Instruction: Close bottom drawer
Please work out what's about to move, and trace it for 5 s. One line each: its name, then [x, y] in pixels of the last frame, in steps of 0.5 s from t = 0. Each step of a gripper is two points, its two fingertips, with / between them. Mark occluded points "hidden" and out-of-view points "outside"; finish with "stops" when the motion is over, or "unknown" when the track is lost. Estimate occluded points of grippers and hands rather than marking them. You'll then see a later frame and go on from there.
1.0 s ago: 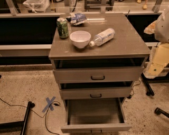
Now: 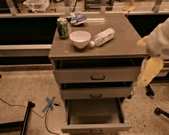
robot gripper with yellow fingers: [137, 44]/[139, 85] [127, 62]/[129, 98] [125, 74]/[127, 106] [127, 87]/[125, 116] [128, 95]/[127, 123] [130, 99]/[131, 128] [133, 108]/[134, 134] [132, 113]/[137, 134] [128, 115]/[137, 134] [124, 125]/[133, 134] [121, 134]/[129, 134]

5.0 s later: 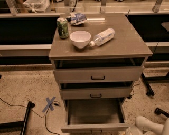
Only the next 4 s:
grey drawer with black handle: [96, 115] [96, 115] [96, 115] [96, 115] [96, 114] [95, 112] [95, 109] [94, 106] [94, 103]
robot gripper with yellow fingers: [121, 134]/[129, 134] [121, 134]/[128, 134] [119, 134]/[124, 134] [114, 133]/[116, 134] [111, 130]/[112, 133] [110, 126]/[110, 129] [109, 121]/[109, 123] [107, 115]/[108, 118] [106, 110]/[106, 113]

